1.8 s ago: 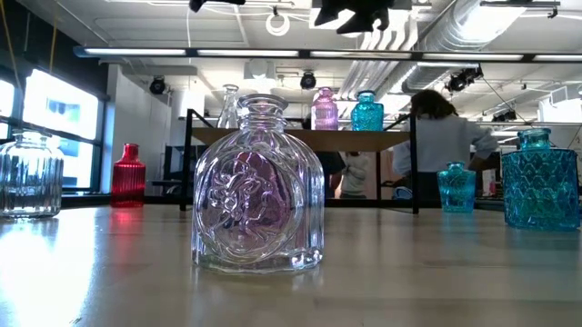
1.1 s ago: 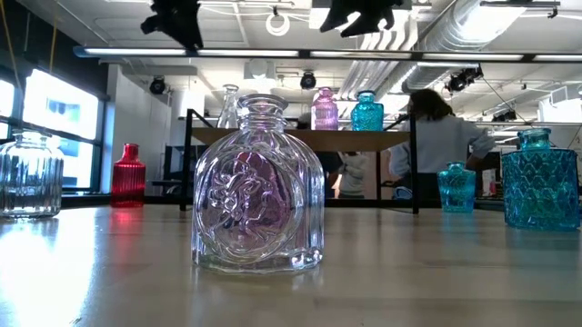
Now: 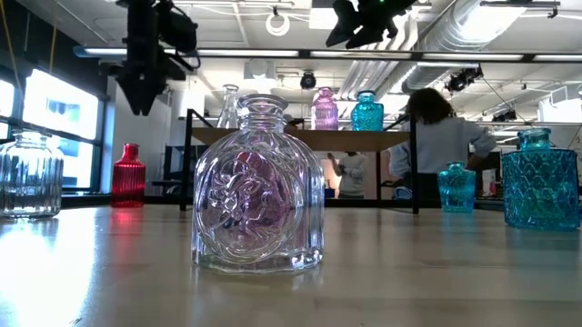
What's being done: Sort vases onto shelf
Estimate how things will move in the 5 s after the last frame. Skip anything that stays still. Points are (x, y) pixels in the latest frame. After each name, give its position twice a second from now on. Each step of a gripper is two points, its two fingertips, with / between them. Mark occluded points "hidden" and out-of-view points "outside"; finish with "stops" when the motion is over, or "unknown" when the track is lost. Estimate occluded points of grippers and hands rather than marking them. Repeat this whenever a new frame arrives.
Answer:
red ribbed glass vase: (128, 177) (128, 177) (128, 177) (128, 177) (128, 177) (128, 177) (129, 177) (131, 178) (133, 174) (136, 159) (141, 145)
robot's left gripper: (137, 113)/(144, 114) (130, 136)/(137, 137) (130, 136)/(137, 138) (127, 136)/(135, 138) (124, 137)/(133, 139) (125, 139)/(134, 141) (123, 148)/(131, 151) (127, 151)/(128, 151) (131, 143)/(132, 144) (130, 130)/(131, 130) (130, 112)/(130, 111)
robot's right gripper: (327, 45)/(345, 47) (327, 45)/(345, 47) (328, 48)/(346, 50) (328, 48)/(346, 51) (327, 49)/(345, 51) (327, 51)/(344, 53) (328, 53)/(345, 55) (328, 53)/(345, 55) (328, 53)/(345, 55) (328, 53)/(345, 55) (318, 44)/(331, 52)

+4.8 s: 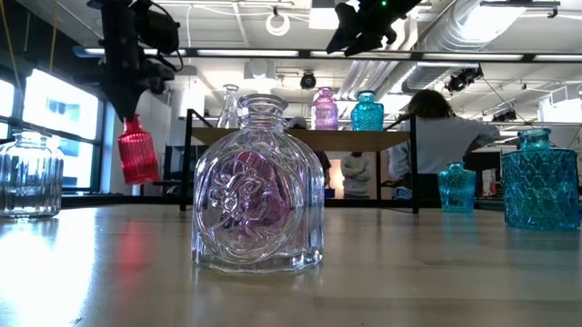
red ribbed glass vase: (137, 152) (146, 137) (155, 121) (173, 102) (206, 75) (226, 67) (234, 64) (241, 62) (250, 59) (255, 55) (255, 55)
robot's left gripper: (127, 121)/(128, 121) (134, 103)/(135, 103) (138, 95)/(139, 95) (161, 75)/(161, 74) (188, 51)/(188, 51) (210, 44)/(210, 44) (215, 42)/(215, 41) (221, 45)/(221, 44) (231, 39)/(231, 38) (237, 33)/(237, 32) (237, 33)/(238, 31)
robot's right gripper: (327, 52)/(343, 55) (311, 29)/(322, 47) outside/(305, 10) outside/(289, 3) outside outside outside/(252, 27) (224, 6)/(239, 38) (223, 11)/(240, 43) (227, 18)/(240, 44) (233, 28)/(238, 38)

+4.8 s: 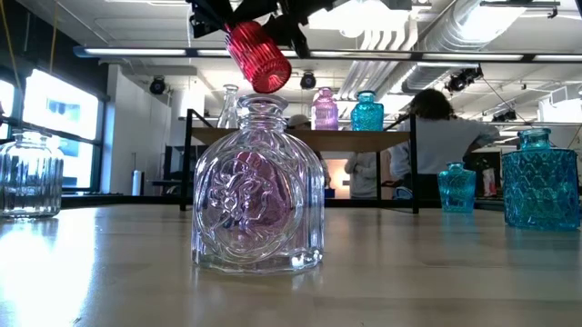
red ribbed glass vase: (257, 55) (253, 57) (256, 63) (260, 70) (265, 75) (275, 68) (297, 29) (316, 29) (335, 29) (343, 48) (326, 60)
robot's left gripper: (237, 33)/(237, 32) (238, 32)/(239, 29) (235, 32)/(236, 25) (221, 10)/(221, 2) (218, 6)/outside (214, 20)/(215, 14) (210, 31)/(212, 25) (208, 36)/(211, 31) stops
robot's right gripper: (231, 26)/(240, 42) (235, 35)/(239, 43) (235, 34)/(239, 42) (241, 45)/(246, 52) (251, 51)/(256, 55) (263, 42)/(267, 46) outside/(291, 5) outside/(310, 2) (328, 0)/(331, 6) (343, 18)/(346, 24) (325, 29)/(328, 34)

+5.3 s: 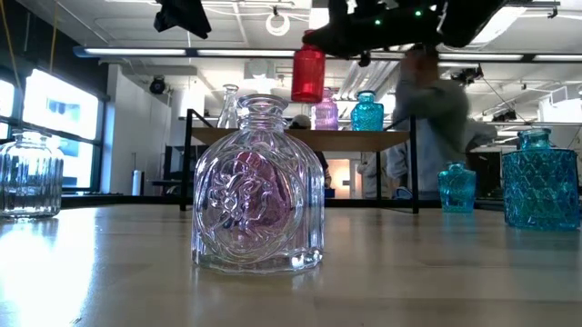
red ribbed glass vase: (309, 69) (283, 83) (282, 96) (277, 104) (277, 103) (276, 102) (276, 103) (276, 105) stops
robot's right gripper: (305, 40)/(308, 44) (279, 56)/(284, 58) (276, 71)/(281, 73) (273, 81)/(278, 82) (274, 85)/(279, 87) (268, 73)/(274, 76) (272, 82)/(278, 84) (272, 90)/(277, 91) (272, 92)/(281, 94) (269, 92)/(281, 95) (266, 76)/(279, 78)

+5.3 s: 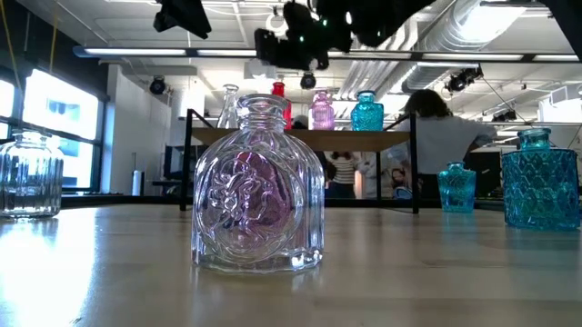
robot's right gripper: (262, 61)/(275, 64) (263, 72)/(272, 73) (273, 89)/(278, 90) (276, 91)/(280, 91) (277, 92)/(281, 93) (278, 89)/(283, 90) (288, 67)/(293, 68) (309, 72)/(314, 73) (308, 86)/(313, 88) (311, 94)/(315, 96) (310, 95)/(315, 97)

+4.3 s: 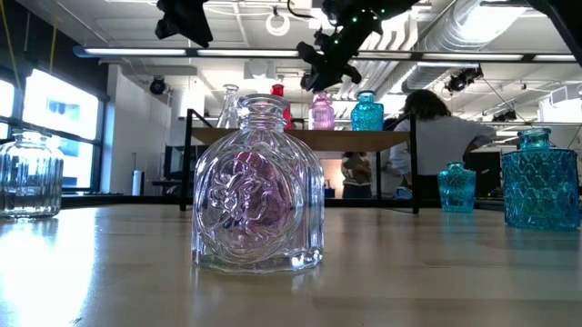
robot's right gripper: (308, 90)/(313, 92) (312, 96)/(317, 98) (307, 94)/(312, 96) (311, 91)/(316, 93) (324, 92)/(329, 93) (342, 99)/(347, 100) (355, 103)/(360, 104) (367, 101)/(372, 101) (365, 100)/(371, 100) (366, 100)/(371, 100) (368, 75)/(373, 75)

